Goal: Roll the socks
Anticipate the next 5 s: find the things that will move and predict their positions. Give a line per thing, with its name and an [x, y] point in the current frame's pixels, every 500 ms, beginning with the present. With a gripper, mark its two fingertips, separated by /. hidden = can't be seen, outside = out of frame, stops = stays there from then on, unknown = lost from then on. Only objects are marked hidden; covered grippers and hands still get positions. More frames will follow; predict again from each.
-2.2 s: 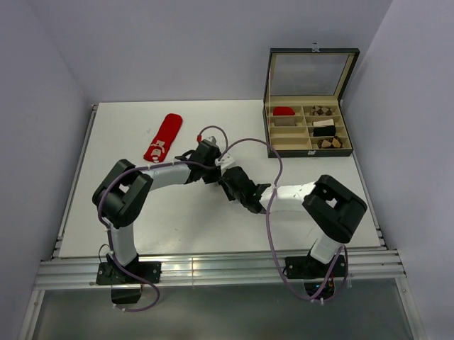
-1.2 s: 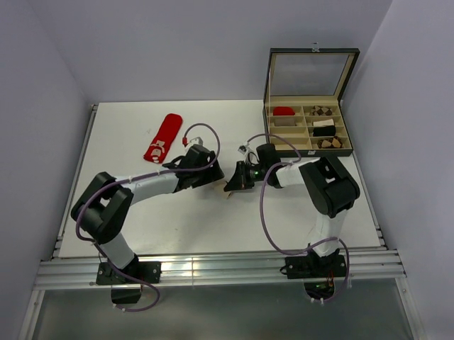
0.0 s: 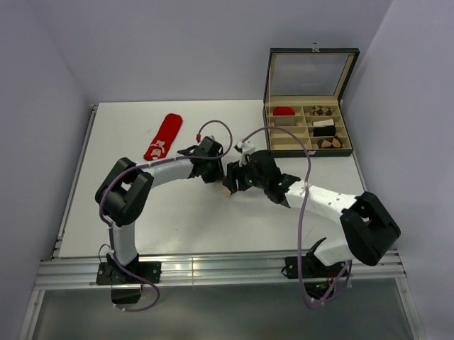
beige and brown sock: [223, 186] hidden hidden [215, 182] [216, 184] [217, 184] hidden hidden hidden hidden [253, 144]
robot's left gripper: [217, 180]/[224, 179] [218, 180]/[225, 179] [217, 180]/[224, 179] [211, 180]/[226, 176] [206, 182]/[221, 175] [213, 181]/[220, 177] [214, 181]/[221, 177] [214, 181]/[221, 178] [214, 181]/[220, 178] [207, 180]/[220, 173] [159, 134]/[176, 120]
robot's right gripper: [224, 182]/[235, 176] [219, 195]/[231, 185] [220, 191]/[229, 184] [226, 186]/[226, 186] [223, 185]/[224, 185] [222, 186]/[224, 185] [220, 191]/[233, 182] [216, 193]/[228, 183] [215, 189]/[224, 181] [222, 190]/[225, 188] [239, 173]/[244, 172]

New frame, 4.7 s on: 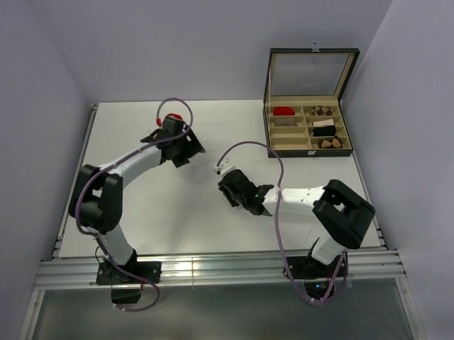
beige and brown sock: hidden [253, 144] [279, 137] [283, 128] [284, 128] [288, 130] stops
robot's left gripper: [189, 161]/[204, 151] [123, 128]/[142, 111] [100, 141]/[121, 125] [98, 141]/[121, 125] [100, 142]/[123, 127] [102, 142]/[125, 127] stops
robot's right gripper: [229, 194]/[233, 191] [252, 150]/[257, 150] [276, 133]/[280, 137] [281, 127]/[284, 131] [284, 129]/[286, 133] [290, 128]/[292, 132] [290, 132]/[291, 136] [287, 129]/[291, 138] [287, 128]/[292, 139] stops

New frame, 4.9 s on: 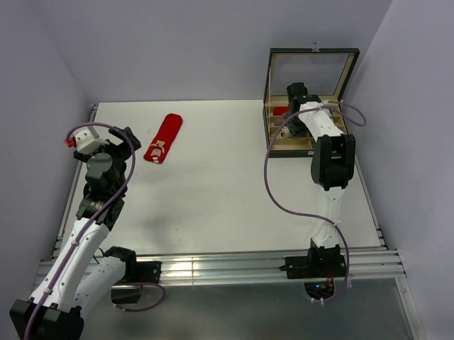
robot's right gripper: [289, 125]/[295, 137] [290, 132]/[291, 135] [286, 135]/[288, 138] [284, 130]/[288, 137] [285, 127]/[290, 136] [288, 121]/[290, 124] [290, 130]/[291, 132] [289, 130]/[290, 132] [288, 131]/[289, 133] [289, 128]/[291, 131] [288, 122]/[290, 125]

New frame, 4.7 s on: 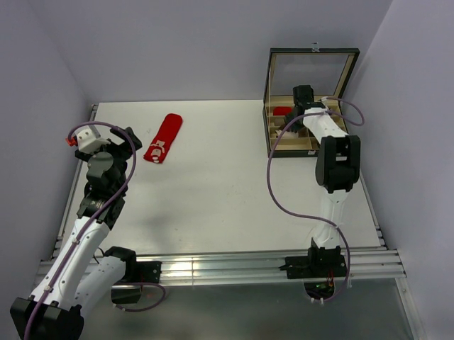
red sock with white pattern: [163, 138] [163, 138] [163, 138] [163, 138] [163, 138] [163, 138] [163, 138] [163, 138] [163, 138] [180, 151] [197, 165]
robot's left gripper: [105, 142]/[129, 127] [105, 142]/[129, 128] [105, 142]/[129, 128] [106, 142]/[130, 128] [107, 142]/[131, 128] [108, 142]/[131, 128] [121, 143]/[145, 131] [154, 135]/[175, 127] [167, 142]/[187, 135] [201, 157]/[219, 149] [207, 171]/[227, 162]
robot's right gripper: [288, 125]/[290, 128] [288, 121]/[289, 123] [290, 129]/[291, 131] [289, 130]/[290, 132] [289, 129]/[291, 133] [294, 122]/[296, 126] [298, 111]/[305, 121] [293, 130]/[306, 138] [274, 147]/[288, 151] [271, 152]/[285, 155] [245, 169]/[260, 167]

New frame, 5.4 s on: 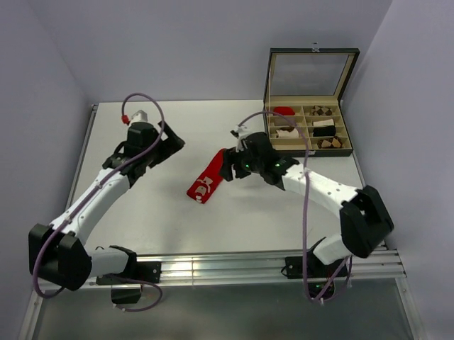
red sock with white pattern: [211, 176] [211, 176] [213, 179] [219, 185] [221, 183] [221, 182] stops
robot's left gripper: [164, 155]/[184, 142] [135, 162]/[158, 152] [133, 165]/[157, 155] [132, 164]/[156, 154] [132, 164]/[155, 154] [132, 164]/[155, 154] [132, 165]/[155, 155] [138, 166]/[160, 157] [154, 179]/[173, 168] [175, 190]/[190, 182] [184, 197]/[195, 191]
robot's right gripper: [219, 173]/[233, 167] [206, 179]/[218, 171] [210, 190]/[220, 181] [214, 196]/[224, 186] [200, 213]/[209, 199] [207, 215]/[213, 205] [206, 211]/[211, 202] [207, 206]/[207, 206] [205, 199]/[205, 199] stops

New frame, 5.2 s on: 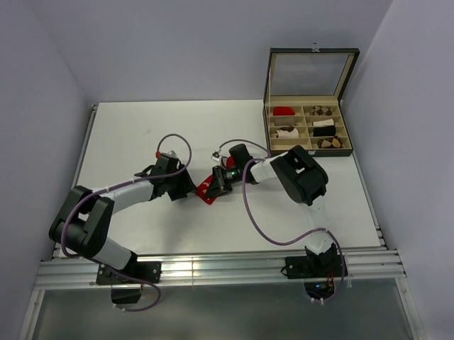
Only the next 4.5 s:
robot's left gripper: [186, 195]/[197, 190] [193, 192]/[199, 189] [196, 191]/[200, 189] [196, 190]/[201, 188] [197, 189]/[201, 188] [198, 188]/[202, 186] [198, 188]/[202, 186] [197, 187]/[202, 186] [185, 192]/[197, 186] [195, 191]/[202, 185]
robot's right gripper: [205, 197]/[205, 197] [205, 197]/[205, 197] [205, 187]/[209, 186] [202, 196]/[202, 196] [212, 195]/[213, 195] [211, 190]/[216, 186] [209, 192]/[214, 187] [210, 192]/[210, 192] stops

